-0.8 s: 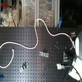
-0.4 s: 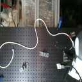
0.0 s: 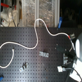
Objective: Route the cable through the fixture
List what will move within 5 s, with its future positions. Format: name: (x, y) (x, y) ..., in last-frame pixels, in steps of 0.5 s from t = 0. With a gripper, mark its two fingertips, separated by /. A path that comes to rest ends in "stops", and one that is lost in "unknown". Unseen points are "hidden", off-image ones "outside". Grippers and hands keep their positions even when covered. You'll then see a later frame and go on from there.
robot's right gripper: (70, 58)/(70, 57) (69, 58)/(69, 58) (64, 60)/(65, 59) (64, 60)/(64, 59) (63, 59)/(63, 59) (62, 59)/(62, 58) (62, 59)/(63, 58) (65, 59)/(65, 59) (64, 60)/(64, 59) (61, 62)/(62, 61) (60, 62)/(60, 62)

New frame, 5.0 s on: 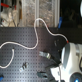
robot's right gripper: (60, 62)/(60, 62) (64, 61)/(64, 60) (63, 59)/(63, 59) (62, 59)/(63, 59) (63, 58)/(63, 58) (62, 57)/(63, 57) (61, 56)/(62, 56) (61, 55)/(62, 55) (62, 54)/(63, 54) (61, 54)/(61, 55) (60, 54)/(61, 54)

